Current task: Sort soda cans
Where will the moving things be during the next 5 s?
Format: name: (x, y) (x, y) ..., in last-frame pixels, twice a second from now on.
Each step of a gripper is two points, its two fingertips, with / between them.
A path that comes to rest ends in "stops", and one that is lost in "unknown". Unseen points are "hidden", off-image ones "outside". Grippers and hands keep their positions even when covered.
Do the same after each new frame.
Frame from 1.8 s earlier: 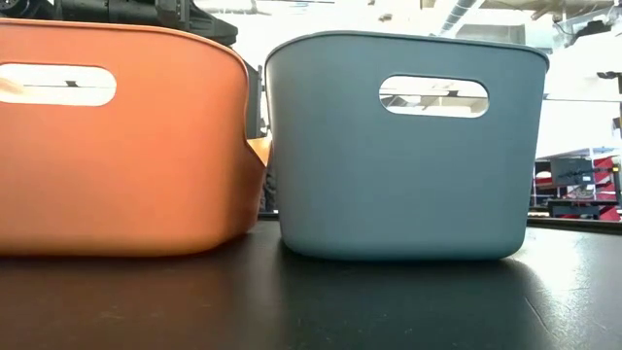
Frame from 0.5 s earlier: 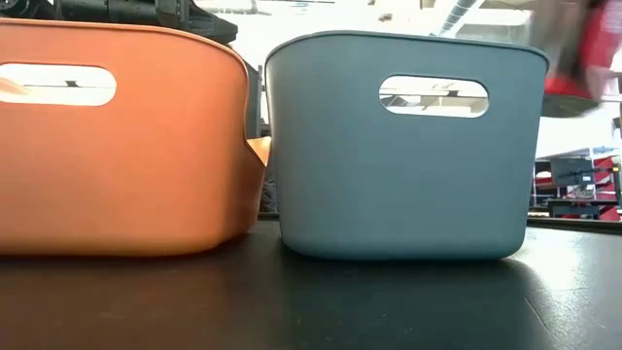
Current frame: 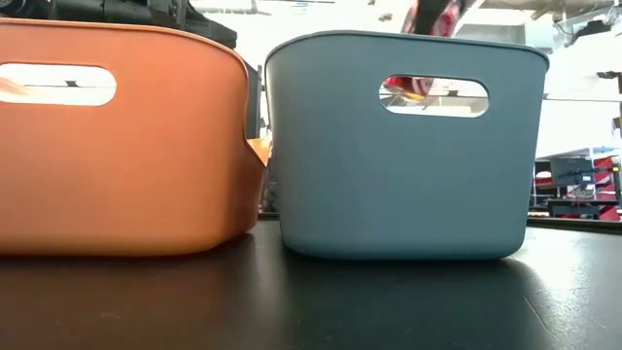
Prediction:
red soda can: (428, 39) (409, 95) (400, 149) hidden hidden hidden hidden hidden hidden hidden hidden
right gripper: (418, 47)/(437, 43) (391, 107)/(414, 99) (380, 161)/(405, 153) (355, 190)/(379, 182) (353, 193)/(377, 186) (351, 196)/(376, 188) (347, 196)/(376, 186) (344, 193)/(377, 181) (343, 175)/(376, 164) (353, 130)/(381, 121) (371, 68)/(392, 61)

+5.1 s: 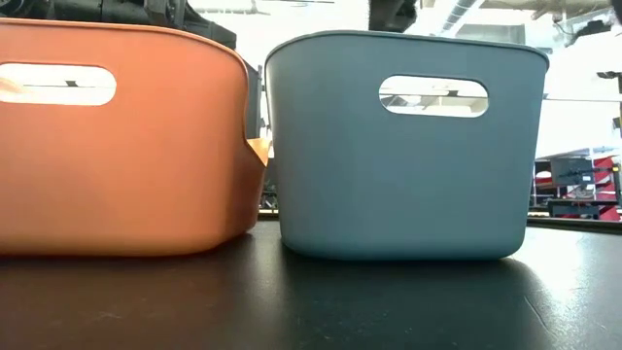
left gripper: (236, 35)/(235, 45) (236, 37)/(235, 47) (234, 27)/(234, 39) (234, 24)/(235, 37) (234, 21)/(236, 36) (235, 18)/(236, 34) stops

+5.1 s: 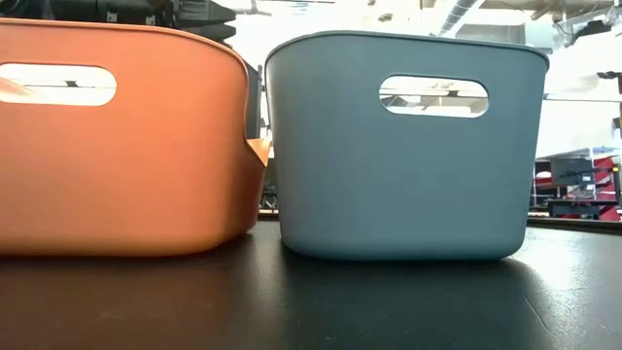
blue soda can: hidden (511, 10) (419, 74) (391, 131) hidden hidden hidden hidden hidden hidden hidden
left gripper: (236, 15)/(236, 31) (236, 12)/(236, 27) (236, 12)/(236, 27) (236, 13)/(236, 28) (236, 14)/(236, 29) (235, 16)/(236, 30) (235, 17)/(236, 31) (235, 17)/(236, 31) (235, 17)/(236, 31) (235, 17)/(236, 31) (222, 38)/(219, 50)
right gripper: outside outside (420, 70)/(404, 64) (385, 132)/(369, 124) (372, 159)/(359, 151) (360, 187)/(348, 177) (358, 183)/(340, 171) (352, 140)/(339, 128) (347, 97)/(338, 84) (342, 53)/(336, 41) (352, 80)/(344, 69)

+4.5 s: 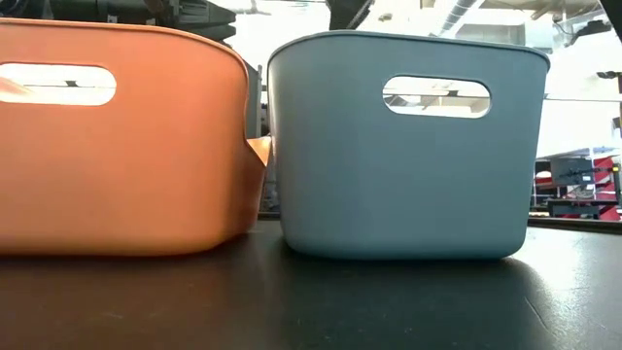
left gripper: (235, 17)/(236, 31) (222, 38)/(219, 50) (210, 59)/(203, 68) outside outside outside outside outside outside (2, 152)/(22, 148) (7, 157)/(29, 152)
right gripper: (342, 53)/(336, 41) (352, 80)/(344, 69) (362, 106)/(352, 97) (368, 108)/(358, 99) (372, 103)/(363, 95) (376, 98)/(368, 90) stops

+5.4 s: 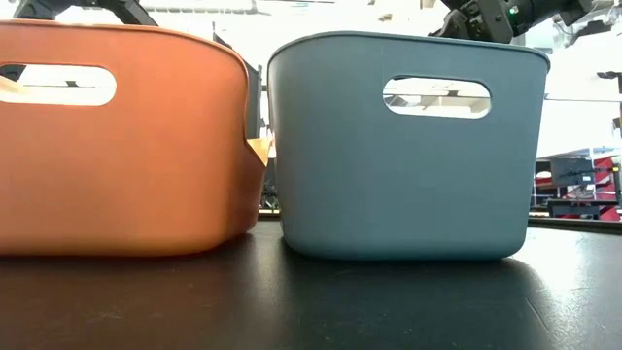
white soda can: hidden hidden hidden hidden hidden (245, 139) (247, 151) (248, 160) (248, 160) hidden hidden
left gripper: (12, 160)/(34, 156) (67, 128)/(90, 123) (123, 96)/(146, 91) (179, 63)/(202, 58) (198, 98)/(221, 92) (218, 132)/(240, 125) (228, 159)/(250, 151) (229, 168)/(257, 159) (231, 143)/(263, 135) (197, 91)/(224, 85) (138, 53)/(159, 49)

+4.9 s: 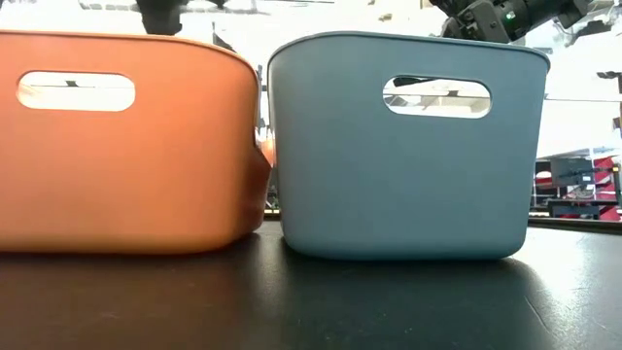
left gripper: (151, 45)/(171, 41) (89, 87)/(111, 82) (44, 132)/(68, 125) (59, 166)/(84, 159) (53, 168)/(77, 160) (71, 152)/(95, 144) (112, 133)/(136, 126) (154, 115)/(177, 107) (167, 150)/(190, 143) (162, 168)/(188, 160) (158, 159)/(189, 150)

